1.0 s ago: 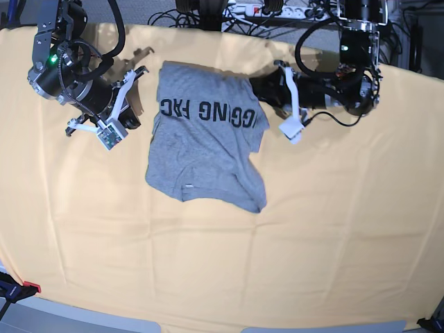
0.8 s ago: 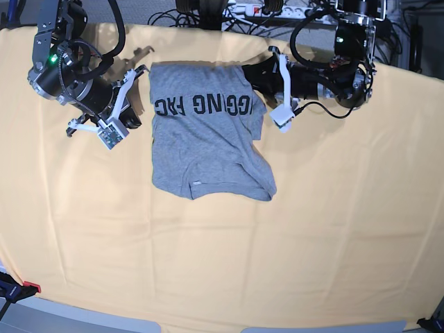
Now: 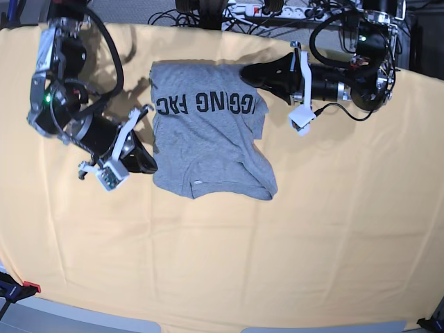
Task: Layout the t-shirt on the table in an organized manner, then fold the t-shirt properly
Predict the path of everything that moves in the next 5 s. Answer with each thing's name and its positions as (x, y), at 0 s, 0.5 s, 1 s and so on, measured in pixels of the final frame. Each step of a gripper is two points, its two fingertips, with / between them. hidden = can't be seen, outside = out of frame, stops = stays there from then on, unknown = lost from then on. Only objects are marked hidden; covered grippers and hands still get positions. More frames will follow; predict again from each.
robot's left gripper: (245, 77)/(245, 77) (215, 80)/(215, 79) (222, 89)/(222, 88) (219, 76)/(219, 76) (217, 75)/(217, 75) (266, 108)/(265, 107) (312, 70)/(312, 69) outside outside outside (306, 23)/(306, 23)
robot's right gripper: (160, 169)/(159, 170) (183, 175)/(183, 176) (178, 176)/(178, 177) (139, 195)/(138, 196) (142, 218)/(141, 218) (109, 167)/(108, 168) (81, 75)/(81, 75) outside outside outside outside

